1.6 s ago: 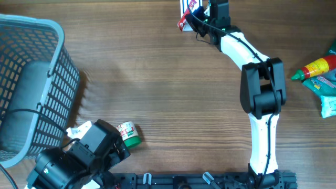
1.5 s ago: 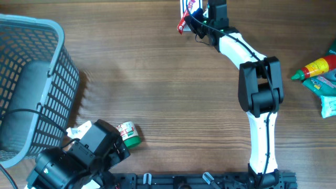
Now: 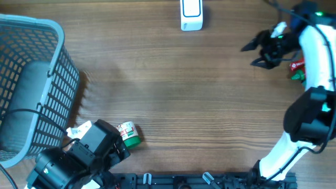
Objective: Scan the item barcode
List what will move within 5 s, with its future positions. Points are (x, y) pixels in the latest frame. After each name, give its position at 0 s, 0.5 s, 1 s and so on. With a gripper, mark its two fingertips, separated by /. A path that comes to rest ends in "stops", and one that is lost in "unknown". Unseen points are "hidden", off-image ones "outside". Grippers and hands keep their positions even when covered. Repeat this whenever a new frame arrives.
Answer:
white jar with green lid: (128, 135) (128, 135) (128, 135) (130, 135) (154, 130) (182, 125) (191, 125) (187, 130) stops
robot's left gripper: (96, 165)/(123, 147) (105, 146)/(130, 128) (51, 98)/(85, 85) (32, 110)/(68, 95) (31, 122)/(70, 109) stops
robot's right gripper: (239, 52)/(249, 64) (195, 77)/(204, 82) (152, 98)/(172, 95) (117, 137)/(139, 128) (162, 109)/(178, 110) (181, 105)/(193, 116) (180, 126)/(193, 137) (176, 118)/(196, 133) (195, 103)/(218, 116) (194, 108)/(211, 131) (184, 114)/(204, 131)

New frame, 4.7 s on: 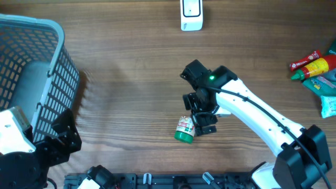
white jar with green lid: (185, 129) (186, 130) (187, 134) (183, 123) (191, 136) (196, 118) (196, 118) (196, 118) hidden (197, 115) (197, 115)
robot's right gripper: (188, 110)/(197, 135) (175, 124)/(201, 130) (176, 140)/(197, 143) (169, 127)/(184, 134) (176, 140)/(192, 149) (186, 114)/(209, 125) (208, 77)/(237, 73) (181, 121)/(198, 104) (186, 124)/(205, 110) (186, 104)/(204, 102) (182, 117)/(203, 104)

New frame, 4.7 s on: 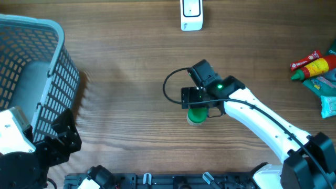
white jar with green lid: (197, 115) (197, 115) (190, 91) (191, 83) (194, 84) (193, 88) (192, 88) (192, 89) (192, 89) (192, 93) (194, 101)
robot's right gripper: (185, 99)/(210, 98) (186, 124)/(205, 110) (179, 90)/(197, 87) (182, 79)/(203, 81) (184, 90)/(197, 76) (183, 85)/(201, 92) (179, 68)/(206, 70) (180, 87)/(203, 84) (181, 91)/(201, 89) (183, 89)/(199, 91) (184, 102)/(200, 105)

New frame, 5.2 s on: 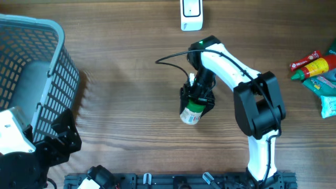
white jar with green lid: (193, 112) (189, 117) (200, 83) hidden hidden hidden hidden (298, 55) (298, 48) stops
robot's right gripper: (181, 113)/(198, 117) (173, 126)/(190, 127) (186, 75)/(206, 75) (190, 29)/(210, 29) (178, 0)/outside (185, 7)/(201, 4) (274, 14)/(292, 19) (288, 49)/(306, 61) outside (274, 67)/(306, 68) (257, 112)/(293, 99)

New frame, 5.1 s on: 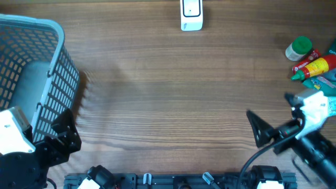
robot's left gripper: (30, 124)/(69, 111) (30, 124)/(69, 111) (30, 124)/(69, 111) (30, 124)/(69, 111) (31, 120)/(57, 119) (87, 96)/(113, 95) (94, 102)/(119, 100) (95, 101)/(122, 101) stops
robot's right gripper: (249, 110)/(283, 93) (224, 112)/(251, 93) (229, 102)/(252, 96) (229, 102)/(252, 96) (229, 102)/(252, 96) (229, 102)/(252, 96) (229, 102)/(252, 96) (229, 102)/(252, 96) (229, 103)/(256, 96) (231, 102)/(259, 95) (243, 97)/(271, 96)

